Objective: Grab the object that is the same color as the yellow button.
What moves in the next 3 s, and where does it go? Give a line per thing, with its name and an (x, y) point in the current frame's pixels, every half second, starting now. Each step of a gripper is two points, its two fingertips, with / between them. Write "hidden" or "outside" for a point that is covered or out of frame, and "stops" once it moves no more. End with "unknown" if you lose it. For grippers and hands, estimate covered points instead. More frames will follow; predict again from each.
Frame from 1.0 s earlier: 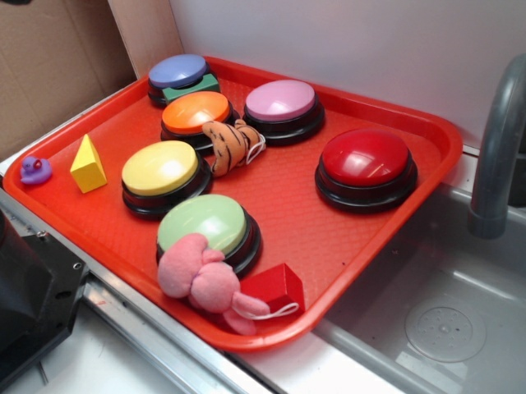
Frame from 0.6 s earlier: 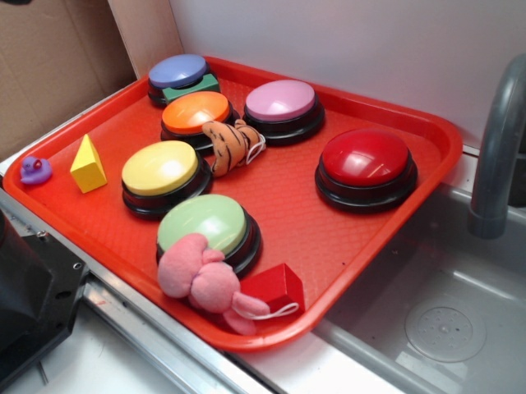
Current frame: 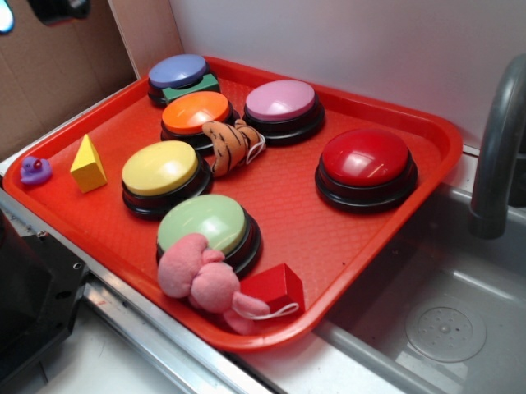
yellow triangular block: (88, 167) (88, 167) (88, 167) (88, 167) (90, 166) (94, 146) (101, 103)
robot's right gripper: (12, 34)/(73, 23) (34, 75)/(97, 57) (58, 121)/(116, 102) (65, 159)/(121, 141) (84, 175)/(120, 162) (90, 164)/(119, 154) (127, 82)/(158, 76)

